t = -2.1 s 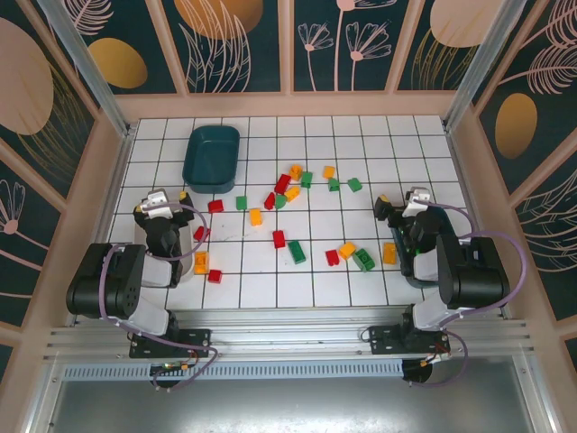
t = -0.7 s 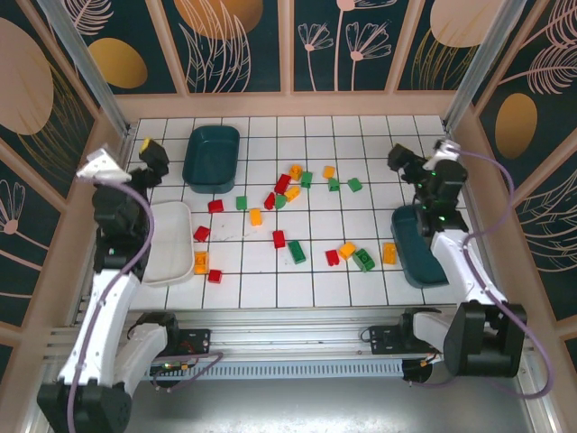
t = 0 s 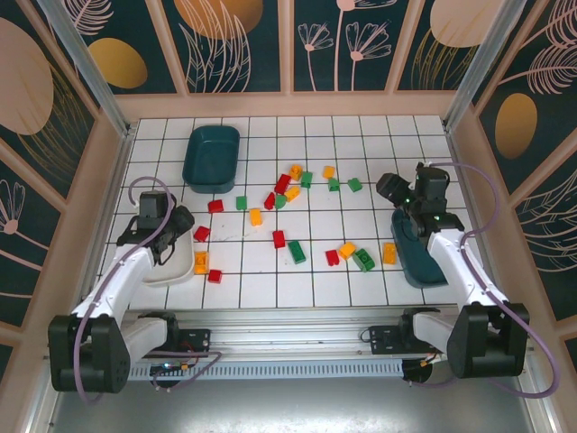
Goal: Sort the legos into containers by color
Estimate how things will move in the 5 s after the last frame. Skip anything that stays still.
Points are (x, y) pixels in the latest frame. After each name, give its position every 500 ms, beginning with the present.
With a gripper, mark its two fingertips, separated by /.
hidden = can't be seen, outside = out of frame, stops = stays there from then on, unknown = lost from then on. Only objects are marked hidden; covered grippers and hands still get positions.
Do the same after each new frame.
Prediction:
white container: (164, 244) (164, 244) (163, 245) (163, 246) (162, 240) (162, 218) (224, 163) (260, 143) (266, 138) (258, 139) (252, 144)
teal container: (426, 245) (425, 245) (421, 241) (417, 235) (414, 231) (416, 230) (415, 230) (415, 233) (413, 226) (391, 184) (358, 139)
long orange brick: (389, 253) (389, 253) (387, 253) (385, 253) (384, 253) (384, 253) (384, 253) (379, 251) (374, 250) stops
robot's left gripper: (171, 226)/(185, 216) (182, 232)/(194, 226) (185, 231)/(193, 227) (187, 228)/(188, 227) (186, 228)/(188, 227) (187, 201)/(188, 201) (244, 147)/(245, 147) (287, 132)/(288, 132) (289, 128)/(291, 128) (280, 127)/(282, 127) (275, 132)/(276, 132)
robot's right gripper: (384, 181)/(402, 194) (384, 200)/(401, 211) (382, 214)/(394, 222) (378, 193)/(388, 199) (380, 187)/(393, 195) (384, 210)/(399, 217) (382, 216)/(393, 221) (386, 216)/(390, 218) (390, 209)/(391, 210) (375, 155)/(376, 155) (333, 118)/(334, 118)

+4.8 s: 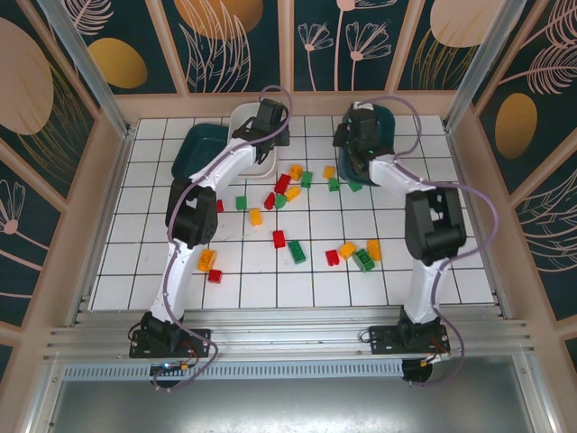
white container: (253, 142) (250, 148) (250, 154) (252, 157) (252, 157) (252, 157) (252, 157) (253, 157) (253, 157) (249, 158) (248, 158)
teal container: (366, 144) (342, 128) (335, 128) (331, 135) (330, 136) (327, 138) (322, 138) (311, 132) (302, 132) (299, 142) (298, 153)
small orange brick: (328, 171) (328, 171) (329, 174) (329, 178) (329, 179) (330, 181) stops
green brick: (307, 180) (307, 180) (307, 180) (307, 180) (307, 180) (307, 180) (306, 180) (305, 180) (305, 182) (307, 186) (308, 195)
square orange brick: (296, 171) (296, 171) (296, 171) (296, 171) (296, 171) (296, 171) (296, 171) (296, 171) (296, 174) (296, 181) (297, 191)
robot's left gripper: (276, 131)/(278, 131) (274, 141)/(276, 141) (269, 147)/(279, 146) (251, 125)/(269, 123) (212, 151)/(235, 148) (217, 162)/(236, 161) (223, 164)/(236, 163) (225, 161)/(237, 159) (200, 151)/(219, 146) (211, 160)/(230, 155) (215, 173)/(231, 167)
robot's right gripper: (346, 128)/(347, 128) (318, 116)/(319, 116) (312, 115)/(314, 115) (320, 120)/(335, 122) (349, 125)/(369, 125) (350, 142)/(360, 142) (348, 151)/(351, 151) (340, 139)/(343, 140) (322, 148)/(325, 149) (322, 161)/(325, 163) (323, 173)/(326, 174)

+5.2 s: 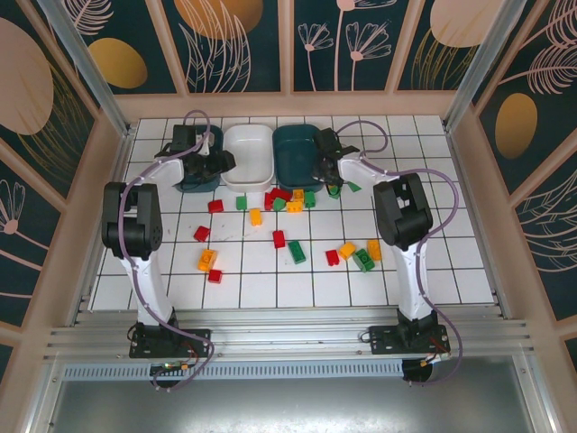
white container: (248, 158) (252, 157) (257, 156) stops
teal container: (298, 158) (304, 158) (309, 159) stops
square orange brick: (346, 250) (346, 250) (346, 250) (346, 250) (346, 250) (347, 247) hidden (356, 231) hidden hidden hidden
robot's left gripper: (218, 170)/(233, 164) (233, 166)/(245, 164) (230, 165)/(248, 162) (200, 164)/(224, 157) (215, 228)/(230, 219) (219, 222)/(233, 213) (220, 222)/(234, 212) (220, 221)/(234, 211) (220, 220)/(234, 211) (221, 221)/(235, 211) (198, 224)/(216, 209)
robot's right gripper: (323, 176)/(326, 177) (332, 178)/(335, 179) (329, 175)/(339, 180) (347, 171)/(366, 177) (341, 241)/(361, 242) (341, 248)/(356, 246) (353, 229)/(367, 231) (351, 223)/(371, 225) (346, 229)/(364, 229) (347, 226)/(358, 226) (310, 159)/(322, 159)

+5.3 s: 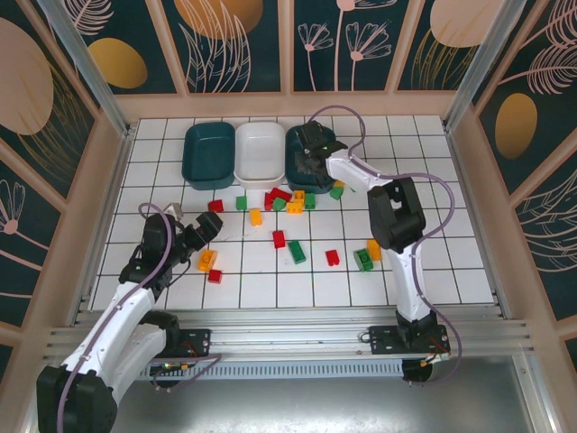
large green brick: (363, 260) (363, 260) (363, 260) (361, 262) (355, 267) (353, 262) (351, 255) (350, 251) hidden hidden (261, 161)
robot's left gripper: (197, 235)/(217, 219) (203, 229)/(223, 214) (241, 232)/(260, 225) (246, 225)/(264, 220) (245, 225)/(264, 220) (245, 226)/(263, 221) (240, 226)/(260, 220) (221, 223)/(244, 213) (207, 230)/(227, 216) stops
robot's right gripper: (303, 163)/(314, 163) (303, 152)/(320, 151) (352, 227)/(372, 230) (353, 256)/(370, 260) (348, 261)/(366, 265) (350, 262)/(367, 266) (348, 261)/(361, 265) (326, 220)/(339, 223) (262, 165)/(274, 165) (254, 153)/(266, 153) (253, 154)/(269, 153)

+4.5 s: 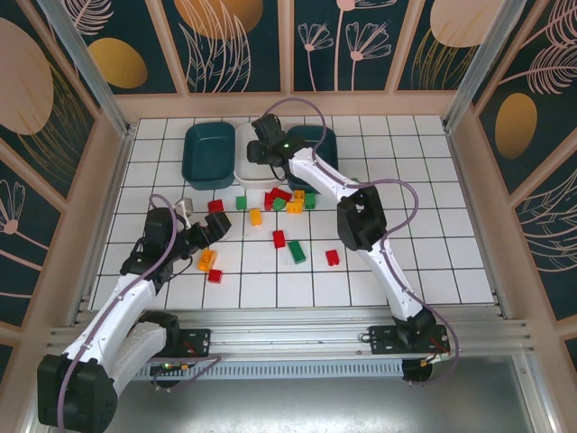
rectangular red brick: (279, 239) (279, 239) (279, 239) hidden hidden hidden hidden hidden (208, 164) stops
robot's left gripper: (208, 233)/(228, 220) (206, 229)/(227, 217) (203, 242)/(225, 232) (245, 244)/(270, 240) (269, 234)/(289, 231) (274, 236)/(276, 235) (229, 169)/(235, 167) (197, 160)/(202, 158) (193, 160)/(214, 152) (177, 158)/(203, 145) (199, 236)/(209, 222)
robot's right gripper: (254, 152)/(266, 152) (254, 155)/(269, 154) (288, 202)/(304, 200) (329, 210)/(346, 212) (347, 214)/(364, 217) (350, 217)/(366, 220) (345, 217)/(360, 220) (335, 220)/(351, 222) (330, 219)/(348, 221) (326, 211)/(355, 213) (342, 213)/(358, 215)

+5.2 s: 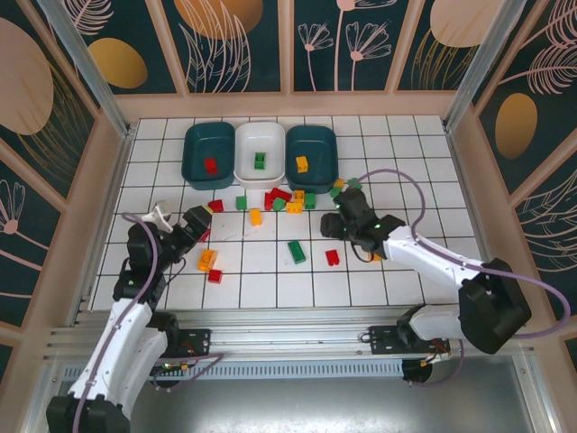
square red brick: (332, 257) hidden hidden hidden hidden (219, 162) (222, 171) stops
robot's left gripper: (199, 225)/(210, 210) (203, 225)/(216, 210) (203, 228)/(217, 213) (189, 226)/(207, 208) (186, 236)/(200, 215) (188, 234)/(203, 215) (187, 227)/(201, 208) (198, 232)/(216, 221) (196, 246)/(217, 236) (200, 264)/(221, 256) (205, 258)/(214, 255)
robot's right gripper: (328, 224)/(347, 225) (319, 248)/(338, 248) (330, 260)/(341, 260) (295, 218)/(303, 217) (223, 178)/(231, 176) (217, 167)/(225, 165) (213, 160)/(228, 155) (266, 209)/(284, 203) (280, 235)/(300, 229) (290, 223)/(310, 218) (300, 224)/(320, 221)

